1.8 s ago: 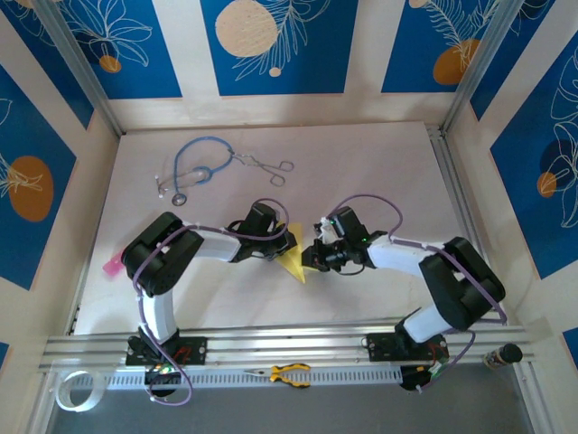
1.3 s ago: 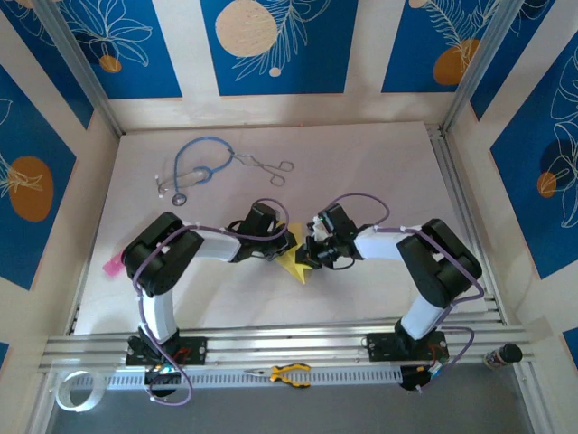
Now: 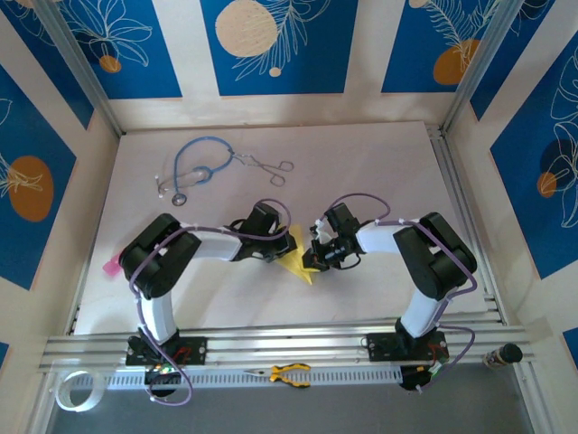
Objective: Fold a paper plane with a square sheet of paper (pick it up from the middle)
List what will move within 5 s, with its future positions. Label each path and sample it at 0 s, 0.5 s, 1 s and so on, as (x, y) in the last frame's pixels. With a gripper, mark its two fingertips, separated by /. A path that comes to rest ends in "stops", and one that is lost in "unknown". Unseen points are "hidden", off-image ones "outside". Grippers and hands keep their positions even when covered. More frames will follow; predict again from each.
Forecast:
robot's left gripper: (295, 248)/(296, 248) (289, 239)/(290, 239) (278, 225)/(279, 224) (276, 212)/(278, 210) (292, 234)/(294, 233) (285, 229)/(286, 229) (272, 213)/(275, 211) (291, 223)/(293, 222) (289, 238)/(290, 237) stops
robot's right gripper: (303, 268)/(304, 268) (303, 268)/(303, 268) (303, 268)/(303, 268) (303, 268)/(304, 268) (303, 268)/(304, 268) (303, 267)/(303, 267) (303, 267)/(303, 267) (303, 267)/(303, 267) (302, 260)/(302, 260) (293, 256)/(293, 256) (295, 268)/(295, 268)

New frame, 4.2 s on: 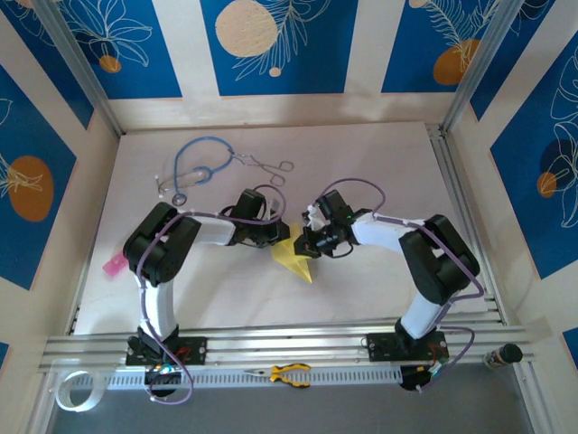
robot's right gripper: (295, 254)/(295, 254) (293, 256)/(293, 256) (294, 265)/(295, 265) (288, 251)/(288, 251) (290, 251)/(290, 251) (306, 279)/(307, 279) (315, 283)/(315, 283) (310, 274)/(316, 277) (310, 281)/(316, 285) stops

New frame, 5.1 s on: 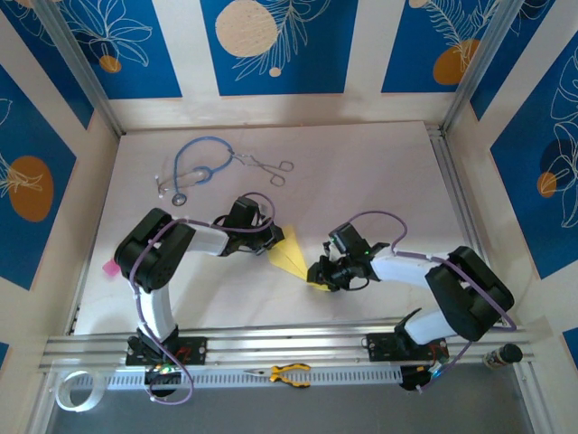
yellow folded paper: (286, 253) (286, 253) (286, 253) (286, 253) (286, 254) (286, 254) (287, 252) (296, 235) (316, 211) (326, 214) (327, 222)
robot's left gripper: (283, 239)/(284, 239) (283, 239)/(283, 239) (283, 239)/(283, 239) (282, 239)/(283, 239) (282, 239)/(283, 239) (282, 239)/(283, 239) (280, 240)/(283, 238) (272, 223)/(282, 216) (255, 216)/(268, 210) (237, 218)/(252, 211) (215, 225)/(231, 215)
robot's right gripper: (309, 281)/(316, 284) (311, 281)/(318, 285) (311, 281)/(318, 285) (308, 281)/(314, 284) (307, 275)/(313, 278) (304, 272)/(308, 275) (308, 273)/(308, 273) (318, 263)/(318, 263) (337, 230)/(337, 230) (350, 233)/(351, 233) (323, 253)/(323, 253)

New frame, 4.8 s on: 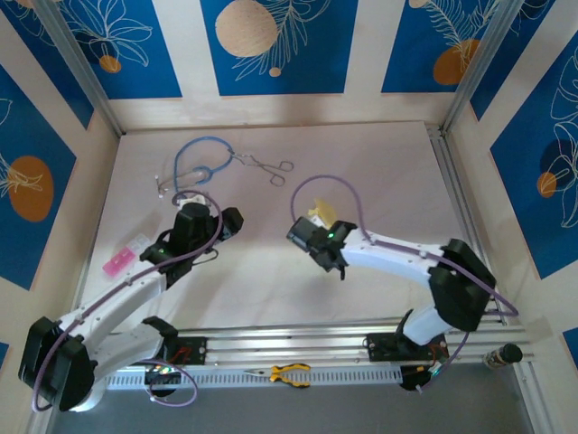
yellow folded paper: (325, 223) (329, 219) (333, 214) (314, 232) (307, 238) (306, 239) (305, 239) (304, 243) (303, 247) stops
robot's left gripper: (221, 223)/(237, 214) (215, 226)/(231, 216) (218, 227)/(233, 217) (217, 228)/(233, 218) (217, 229)/(233, 218) (235, 232)/(247, 224) (250, 229)/(259, 223) (266, 230)/(272, 226) (283, 232)/(288, 229) (289, 246)/(293, 244) (291, 248)/(295, 246)
robot's right gripper: (337, 245)/(337, 244) (326, 246)/(327, 246) (349, 230)/(350, 230) (327, 247)/(327, 247) (304, 260)/(313, 252) (310, 244)/(310, 244) (307, 256)/(307, 256) (300, 262)/(302, 262) (340, 240)/(342, 241) (331, 242)/(332, 242) (323, 246)/(330, 250)

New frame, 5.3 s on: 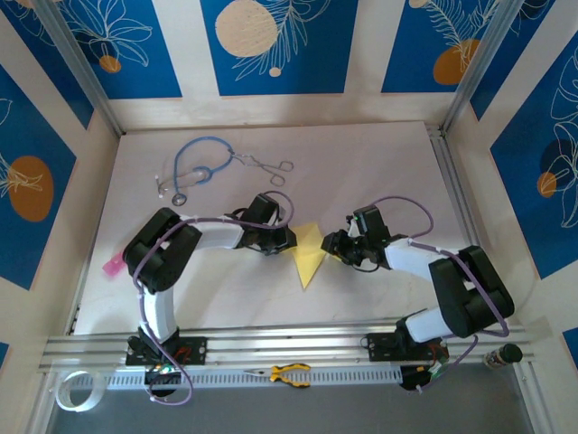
robot's right gripper: (323, 247)/(332, 252) (323, 245)/(330, 250) (321, 242)/(327, 247) (318, 238)/(320, 239) (319, 245)/(320, 245) (323, 250)/(323, 250) (319, 248)/(322, 251) (319, 245)/(323, 250) stops

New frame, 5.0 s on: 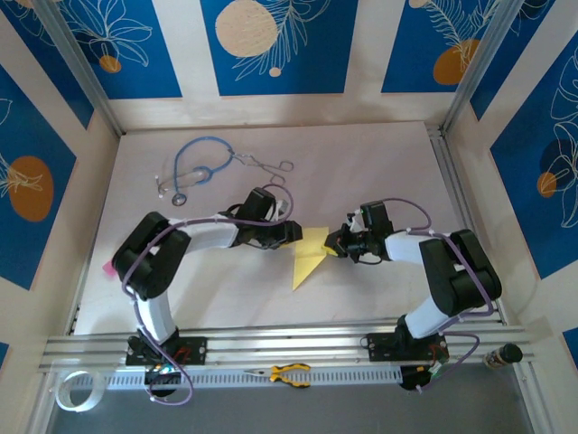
robot's left gripper: (293, 242)/(302, 238) (284, 230)/(295, 229) (265, 222)/(288, 226) (261, 223)/(284, 227) (296, 249)/(307, 257) (298, 261)/(310, 274) (299, 262)/(310, 276) (297, 262)/(304, 272) (298, 262)/(304, 270) (300, 265)/(302, 267) (304, 266)/(304, 266)
robot's right gripper: (323, 246)/(323, 246) (323, 244)/(324, 244) (323, 245)/(324, 245) (321, 247)/(321, 248) (321, 245)/(322, 245) (322, 247)/(322, 247) (322, 246)/(322, 247) (323, 245)/(323, 246) (323, 245)/(323, 245) (323, 245)/(323, 245) (338, 234)/(345, 244)

